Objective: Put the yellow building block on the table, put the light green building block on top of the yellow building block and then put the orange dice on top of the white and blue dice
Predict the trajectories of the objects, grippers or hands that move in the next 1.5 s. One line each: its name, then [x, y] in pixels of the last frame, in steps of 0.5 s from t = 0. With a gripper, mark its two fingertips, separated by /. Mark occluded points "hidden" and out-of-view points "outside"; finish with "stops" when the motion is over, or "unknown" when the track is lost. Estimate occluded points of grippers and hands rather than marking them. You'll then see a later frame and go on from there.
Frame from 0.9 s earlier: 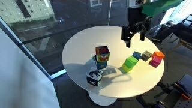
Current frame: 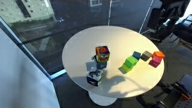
gripper: [169, 30]/[154, 37] [178, 25]/[163, 32] [180, 24]/[165, 30] [180, 25]/[166, 32]

